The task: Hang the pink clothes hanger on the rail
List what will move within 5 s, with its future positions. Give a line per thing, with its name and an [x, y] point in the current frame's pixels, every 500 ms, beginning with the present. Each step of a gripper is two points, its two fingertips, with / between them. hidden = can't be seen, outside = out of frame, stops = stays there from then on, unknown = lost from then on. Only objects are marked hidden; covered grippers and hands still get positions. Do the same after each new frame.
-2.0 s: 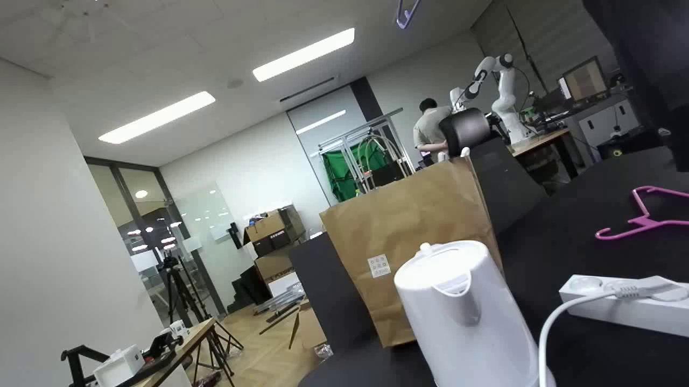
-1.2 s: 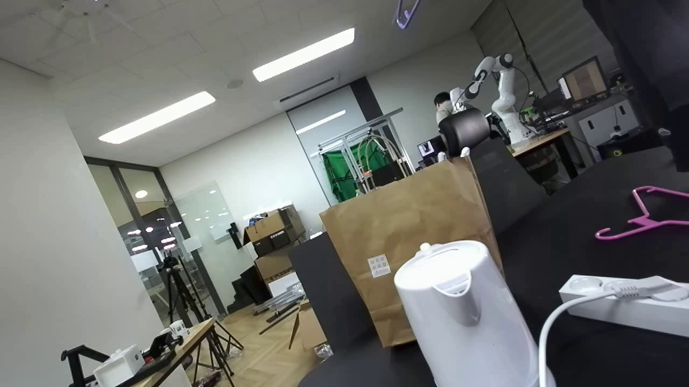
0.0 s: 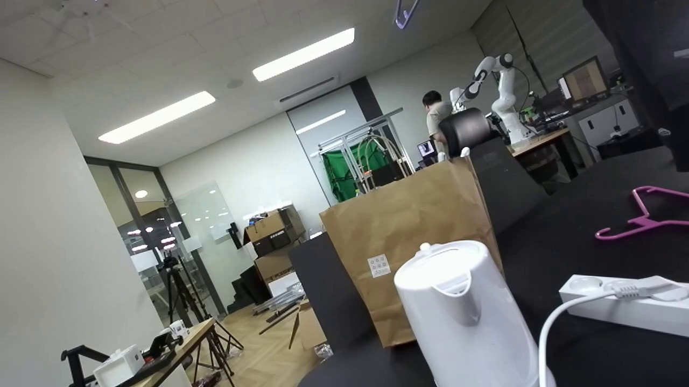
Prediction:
robot gripper: outside outside [670, 127]/[688, 133] [666, 149]/[688, 155] [664, 195]/[688, 199] [665, 220]/[688, 228] [668, 224]/[687, 236] [665, 221]/[687, 227] [665, 211]/[688, 217] [663, 214]/[684, 223] [656, 218]/[674, 228]

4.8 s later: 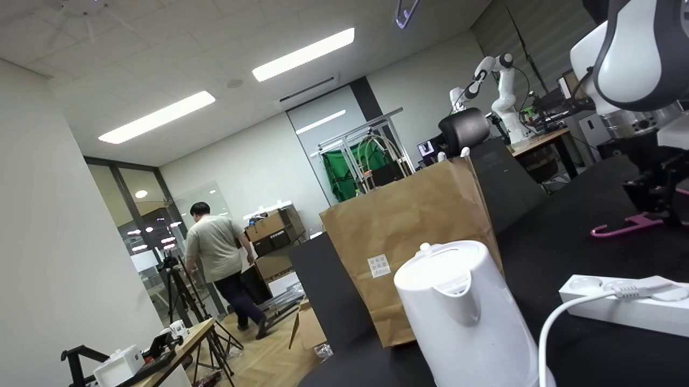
pink clothes hanger: [656, 215] [656, 215] [654, 216] [652, 217] [650, 218] [646, 180] [641, 141] [636, 102] [624, 48] [609, 4] [587, 3]
robot gripper: [659, 217]/[678, 227] [653, 218]/[668, 229] [660, 220]/[672, 228] [668, 221]/[677, 228] [676, 223]/[683, 227] [678, 178]/[684, 182] [680, 133]/[686, 137] [681, 91]/[688, 95] outside outside outside

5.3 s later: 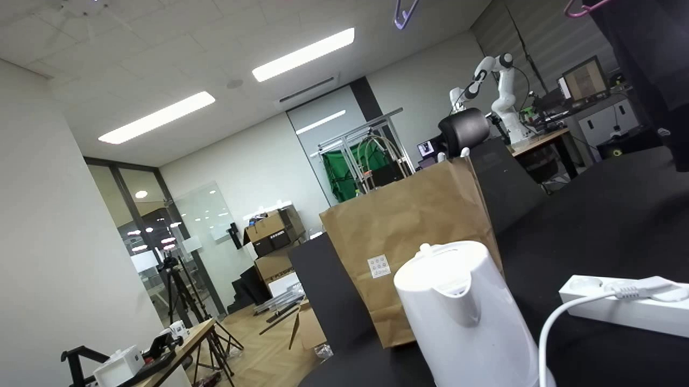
pink clothes hanger: [587, 4] [587, 4] hidden hidden hidden hidden hidden hidden hidden [446, 3] [438, 2]

